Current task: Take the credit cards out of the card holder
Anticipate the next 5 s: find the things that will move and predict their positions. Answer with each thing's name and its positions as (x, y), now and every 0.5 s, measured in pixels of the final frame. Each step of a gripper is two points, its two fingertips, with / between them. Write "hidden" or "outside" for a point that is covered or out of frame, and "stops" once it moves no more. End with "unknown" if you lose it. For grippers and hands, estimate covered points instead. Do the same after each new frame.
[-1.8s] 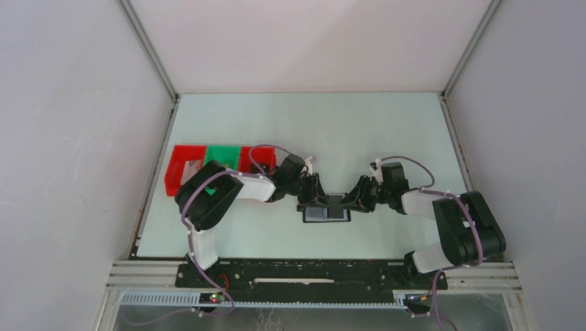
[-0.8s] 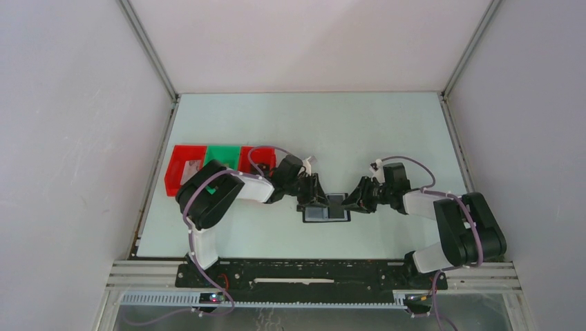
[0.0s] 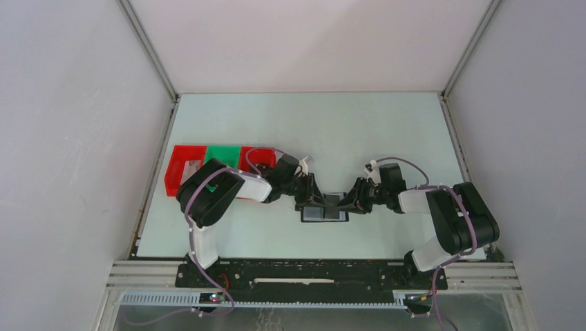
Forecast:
open black card holder: (324, 208) (322, 208) (321, 209) (320, 209) (320, 209) (320, 209) (319, 209) (314, 208) stops
black credit card: (332, 207) (330, 207) (328, 207) (327, 208) (326, 208) (324, 208) (320, 207) (315, 205) (311, 205) stops
robot's left gripper: (325, 205)/(327, 205) (324, 205)/(324, 205) (320, 207)/(320, 207) (319, 208)/(319, 208) (318, 210)/(318, 210) (314, 211)/(314, 211) (314, 209)/(314, 209) (307, 205)/(307, 205) (302, 206)/(302, 206) (302, 200)/(302, 200) (302, 201)/(302, 201)
robot's right gripper: (337, 205)/(340, 208) (336, 205)/(338, 208) (336, 205)/(338, 207) (337, 204)/(339, 207) (337, 204)/(339, 207) (337, 204)/(339, 206) (337, 205)/(341, 207) (331, 205)/(335, 207) (327, 203)/(331, 205) (328, 197)/(336, 201) (319, 199)/(326, 202)

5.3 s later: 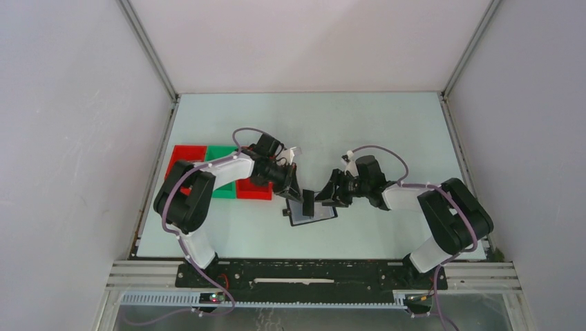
black credit card: (309, 203) (309, 203) (310, 203) (310, 201) (310, 200) (297, 192) (279, 180) (260, 169) (260, 174) stops
robot's left gripper: (303, 201)/(303, 201) (303, 203)/(303, 203) (304, 200)/(304, 200) (303, 200)/(303, 200) (303, 198)/(306, 198) (305, 199)/(306, 198) (299, 191)/(299, 191) (261, 165)/(261, 165) (247, 166)/(247, 166) (254, 168)/(255, 168) (265, 147)/(268, 147)
robot's right gripper: (315, 199)/(322, 202) (310, 195)/(317, 199) (314, 194)/(316, 197) (314, 195)/(314, 196) (314, 196)/(314, 196) (313, 191)/(313, 191) (320, 184)/(321, 191) (334, 177)/(342, 181) (342, 186)/(353, 191) (343, 188)/(354, 192) (345, 188)/(358, 193)

